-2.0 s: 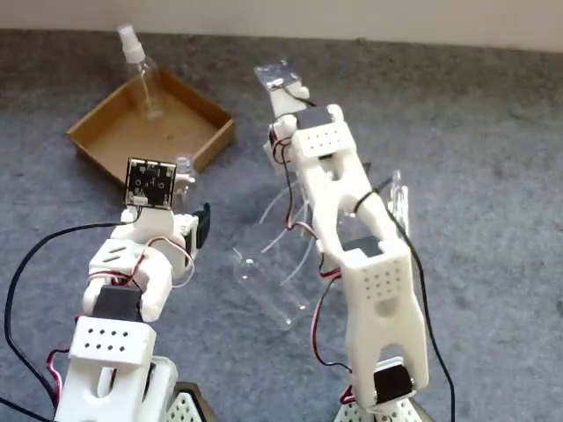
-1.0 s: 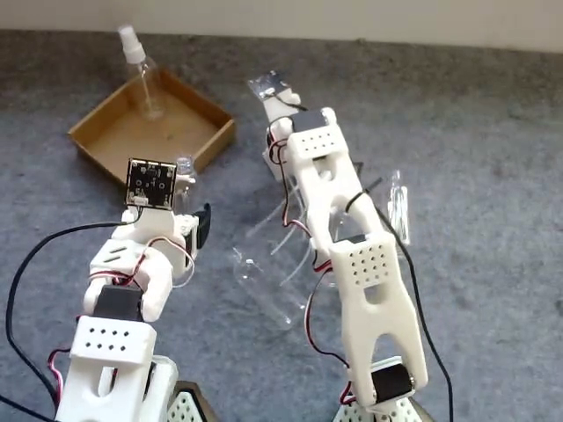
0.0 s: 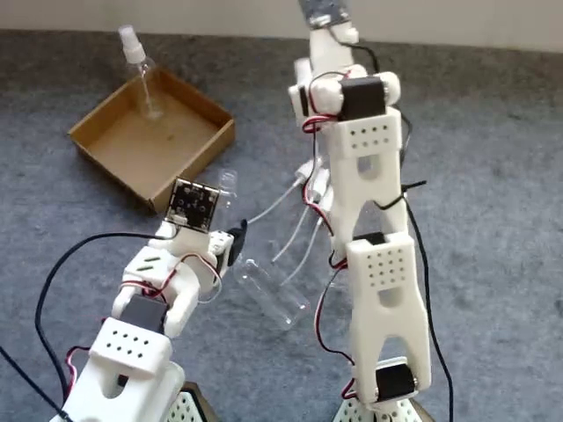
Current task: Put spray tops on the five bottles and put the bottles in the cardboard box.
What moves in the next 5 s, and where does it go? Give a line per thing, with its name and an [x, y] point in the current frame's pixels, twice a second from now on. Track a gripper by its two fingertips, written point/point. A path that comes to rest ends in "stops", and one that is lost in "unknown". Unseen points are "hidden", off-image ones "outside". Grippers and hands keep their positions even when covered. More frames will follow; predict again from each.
clear plastic bottle: [220, 209] [252, 228] [283, 246] [300, 261] [312, 275] [320, 285] [318, 287] [318, 288] [318, 288] [314, 283] [309, 276]
white spray top with tube: hidden hidden [387, 91] [380, 120] [372, 157] [368, 175] [370, 165] [377, 161] [377, 164] [364, 175] [349, 192]
clear plastic bottle: [271, 292] [272, 296] [273, 301] [275, 302] stops
left gripper: [205, 211]/[245, 220] [235, 224]/[275, 239] [266, 237]/[304, 257] [284, 248]/[324, 273] [300, 257]/[342, 289] [307, 263]/[352, 299] [302, 264]/[349, 300] [300, 266]/[347, 302] [300, 266]/[347, 302] [297, 262]/[343, 300] [292, 256]/[337, 295]
right gripper: [339, 123]/[361, 119] [356, 110]/[381, 105] [373, 98]/[402, 92] [371, 123]/[399, 118] [364, 158]/[390, 152] [360, 175]/[386, 168] [362, 165]/[389, 156] [368, 163]/[397, 152] [368, 166]/[397, 155] [355, 178]/[383, 166] [340, 196]/[368, 183]

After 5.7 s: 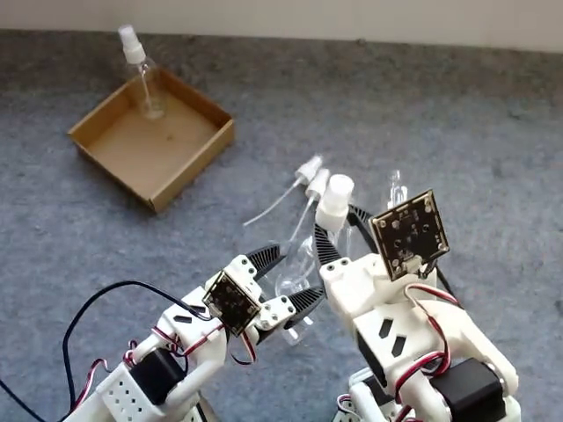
clear plastic bottle: [302, 266] [296, 264] [292, 262] [278, 246] [247, 215] [225, 194] [206, 183] [207, 185] [214, 189] [220, 193] [236, 202]
white spray top with tube: [328, 216] [319, 230] [313, 234] [295, 216] [253, 186] [221, 168] [195, 161] [194, 160] [199, 161] [205, 162] [217, 182]
left gripper: [285, 247]/[327, 288] [280, 244]/[324, 280] [276, 242]/[326, 271] [260, 229]/[316, 250] [222, 200]/[284, 209] [195, 184]/[259, 184] [172, 177]/[236, 170] [176, 180]/[239, 172] [187, 187]/[248, 179] [198, 194]/[258, 185] [211, 201]/[273, 196]
right gripper: [319, 222]/[347, 207] [311, 244]/[339, 224] [326, 246]/[351, 232] [333, 242]/[349, 235] [321, 232]/[331, 228] [301, 232]/[309, 227] [263, 258]/[269, 252] [251, 262]/[257, 256] [246, 260]/[252, 254] [242, 258]/[248, 252] [249, 262]/[255, 256]

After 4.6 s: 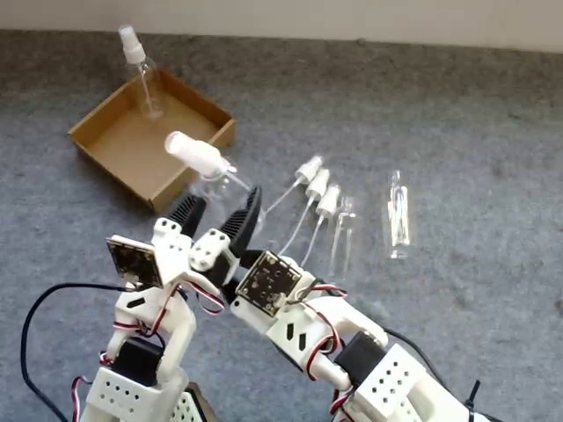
clear plastic bottle: [222, 194] [239, 203] [219, 197] [162, 174] [131, 136] [126, 119] [117, 104] [113, 109] [113, 112] [113, 114] [117, 124]
white spray top with tube: [206, 163] [220, 187] [202, 182] [130, 164] [107, 108] [109, 87] [102, 74] [100, 81] [99, 84] [99, 87] [103, 101]
left gripper: [200, 195]/[259, 186] [214, 203]/[276, 199] [197, 198]/[259, 193] [126, 171]/[194, 156] [103, 132]/[157, 125] [101, 114]/[147, 110] [95, 103]/[136, 99] [92, 108]/[132, 104] [91, 110]/[131, 107] [91, 113]/[130, 109] [98, 121]/[142, 117]
right gripper: [241, 258]/[247, 251] [251, 263]/[257, 257] [252, 255]/[258, 249] [255, 259]/[261, 254] [258, 269]/[263, 263] stops

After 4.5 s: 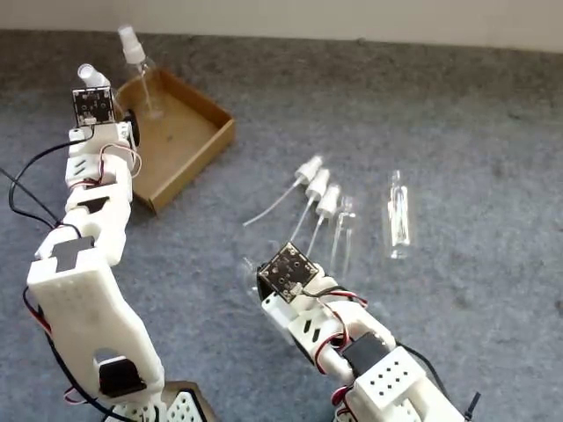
clear plastic bottle: [113, 114] [117, 124] stops
white spray top with tube: [99, 87] [103, 101] stops
left gripper: [91, 113]/[130, 109] [98, 121]/[142, 117] [98, 122]/[147, 119] [93, 124]/[158, 124] [84, 134]/[155, 133] [74, 161]/[152, 156] [117, 198]/[207, 204] [158, 214]/[243, 229] [199, 230]/[279, 255] [209, 249]/[285, 274] [201, 266]/[274, 284]
right gripper: [259, 272]/[264, 266] [259, 272]/[264, 266] [259, 272]/[264, 266] [259, 272]/[264, 266] [259, 273]/[264, 267] [260, 274]/[266, 268] [316, 247]/[323, 242] [347, 229]/[354, 226] [377, 211]/[384, 210] [390, 204]/[397, 203] [390, 204]/[397, 203]

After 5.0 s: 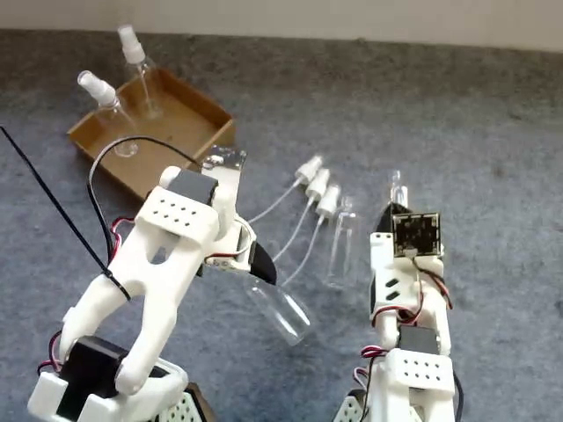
clear plastic bottle: [278, 303] [278, 303] [278, 303] [278, 303] [278, 303] [269, 307] [239, 284] [219, 266] [211, 263] stops
left gripper: [201, 266]/[274, 284] [203, 269]/[278, 274] [212, 274]/[287, 287] [224, 289]/[295, 307] [234, 291]/[304, 302] [243, 289]/[294, 291] [225, 266]/[262, 271] [203, 249]/[247, 258] [193, 246]/[246, 256] [192, 249]/[242, 262] [192, 249]/[239, 262]

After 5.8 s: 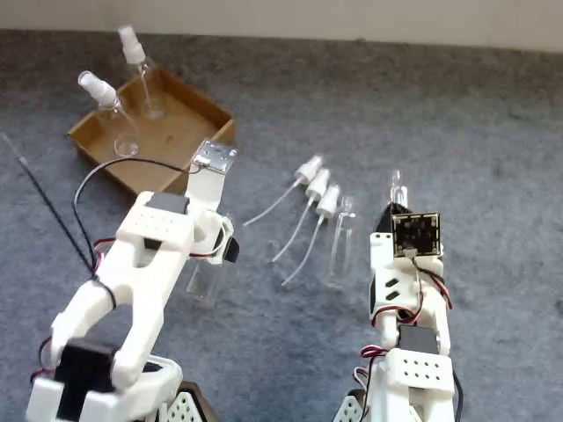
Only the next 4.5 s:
left gripper: [193, 250]/[235, 261] [191, 248]/[234, 259] [191, 248]/[233, 260] [189, 250]/[230, 260] [189, 245]/[226, 257] [192, 248]/[228, 263] [196, 254]/[231, 272] stops
right gripper: [390, 204]/[397, 203] [396, 204]/[403, 204] [433, 210]/[440, 212] [474, 225]/[481, 227] [483, 228]/[489, 231] [483, 228]/[490, 231] [482, 227]/[488, 230] [477, 225]/[483, 228] [471, 222]/[477, 225] [465, 220]/[472, 222]

